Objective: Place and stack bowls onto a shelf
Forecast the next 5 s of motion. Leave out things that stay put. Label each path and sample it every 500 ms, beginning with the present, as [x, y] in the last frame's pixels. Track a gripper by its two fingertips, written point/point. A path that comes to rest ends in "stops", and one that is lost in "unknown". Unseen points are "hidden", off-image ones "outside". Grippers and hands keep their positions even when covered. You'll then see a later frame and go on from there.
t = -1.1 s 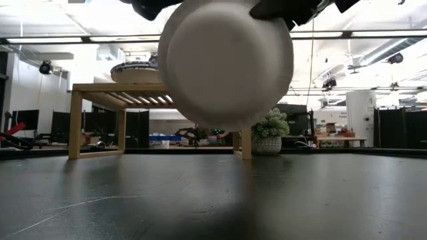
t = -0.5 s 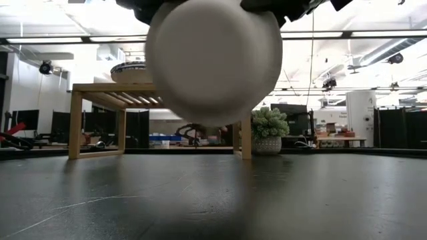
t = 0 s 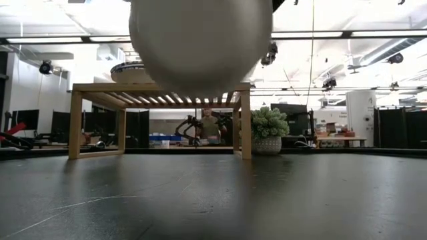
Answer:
white paper bowl: [201, 31] [160, 9] [143, 53] [144, 56] [144, 57] [144, 57] [143, 60] [142, 69] stops
left gripper: outside outside [155, 33]/[152, 32] [156, 43]/[153, 41] [153, 37]/[149, 35] [154, 27]/[151, 27] [154, 38]/[151, 39] [153, 42]/[150, 43] [139, 26]/[137, 28] [119, 26]/[117, 29] [108, 31]/[106, 35]
right gripper: outside outside outside outside outside outside outside outside [270, 19]/[272, 23] [303, 11]/[305, 14] [326, 11]/[327, 14]

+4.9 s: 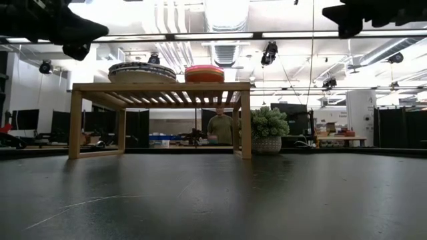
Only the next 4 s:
left gripper: [109, 29]/[107, 33] [105, 39]/[103, 42] [111, 55]/[109, 57] [107, 56]/[106, 59] [104, 58]/[103, 61] stops
right gripper: [322, 11]/[324, 14] [341, 11]/[343, 14] [336, 38]/[338, 41] [333, 47]/[335, 50] [331, 56]/[333, 60] [330, 60]/[332, 63] stops

